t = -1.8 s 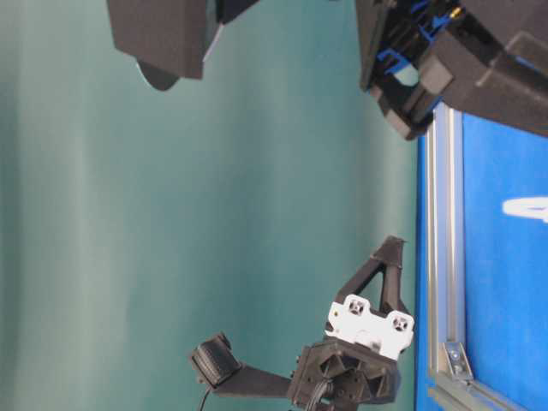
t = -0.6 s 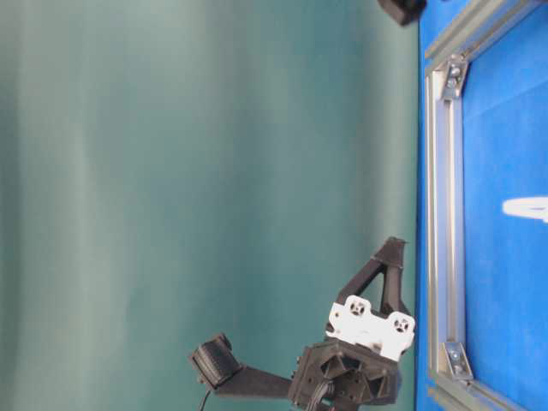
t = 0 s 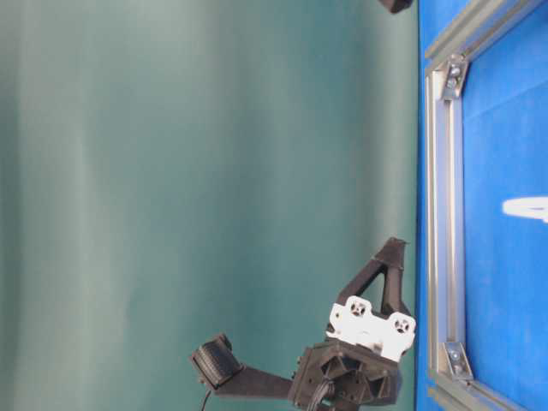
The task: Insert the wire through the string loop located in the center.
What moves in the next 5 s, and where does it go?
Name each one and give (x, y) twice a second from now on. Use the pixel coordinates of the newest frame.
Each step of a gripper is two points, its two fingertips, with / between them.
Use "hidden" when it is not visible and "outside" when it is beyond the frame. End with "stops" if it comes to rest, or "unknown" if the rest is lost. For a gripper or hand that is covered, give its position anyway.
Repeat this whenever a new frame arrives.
black USB wire: hidden hidden hidden (528, 134) (527, 135) (527, 135) (527, 137) (533, 161) (542, 220) (545, 261) (545, 261)
left gripper: (401, 241)/(396, 239) (402, 241)/(397, 240) (403, 242)/(398, 240) (403, 242)/(398, 240) (404, 242)/(399, 240) (404, 241)/(399, 240) (404, 241)/(399, 240) (405, 241)/(399, 240) (405, 242)/(400, 240) (412, 243)/(406, 241) (429, 246)/(422, 242)
right gripper: outside outside outside (524, 64)/(514, 72) (523, 64)/(513, 72) (522, 64)/(512, 73) (523, 66)/(513, 75) (531, 101)/(521, 109) (545, 169)/(536, 176) (546, 202)/(540, 208) (546, 202)/(540, 208)

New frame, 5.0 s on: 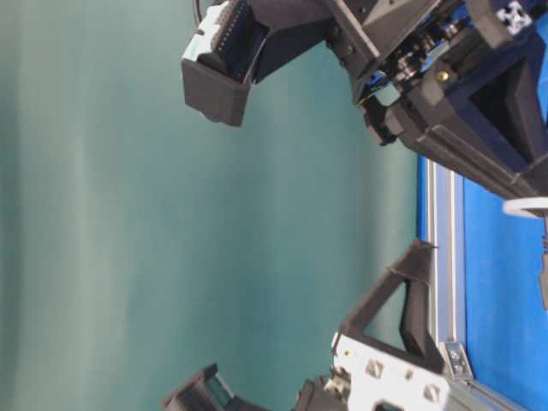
black USB wire: (545, 261) (545, 261) (545, 261) (545, 261) (545, 259) (545, 256) (545, 254) (545, 252) (545, 250) (545, 246) (544, 244)
left gripper: (427, 245)/(420, 241) (466, 263)/(456, 258) (471, 259)/(453, 255) (491, 264)/(453, 255) (513, 273)/(482, 256) (535, 281)/(512, 256) (546, 286)/(533, 258) (546, 283)/(540, 262) (546, 280)/(545, 268) (546, 277)/(545, 274) (546, 291)/(543, 288)
right gripper: (546, 202)/(540, 208) (546, 202)/(540, 208) (546, 202)/(540, 208) (546, 202)/(540, 208) (546, 202)/(540, 208) (546, 202)/(540, 208) (546, 202)/(540, 208) (546, 202)/(540, 208) (546, 202)/(540, 208) (546, 199)/(537, 207) (546, 190)/(532, 205)

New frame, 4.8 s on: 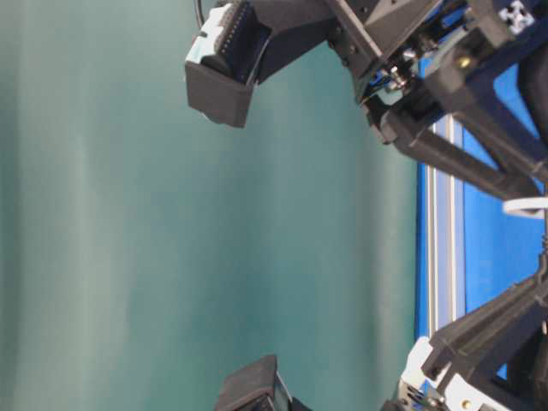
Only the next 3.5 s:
black USB wire: (545, 240) (541, 252) (538, 273) (541, 332) (543, 380) hidden hidden hidden
left gripper: (546, 277)/(545, 274) (546, 315)/(541, 311) (546, 344)/(538, 341) outside outside outside outside outside
right gripper: (546, 193)/(533, 205) (546, 185)/(532, 204) (546, 178)/(529, 202) (546, 175)/(519, 201) (546, 173)/(510, 199) (546, 173)/(510, 199) (535, 169)/(494, 196) (466, 154)/(421, 182)

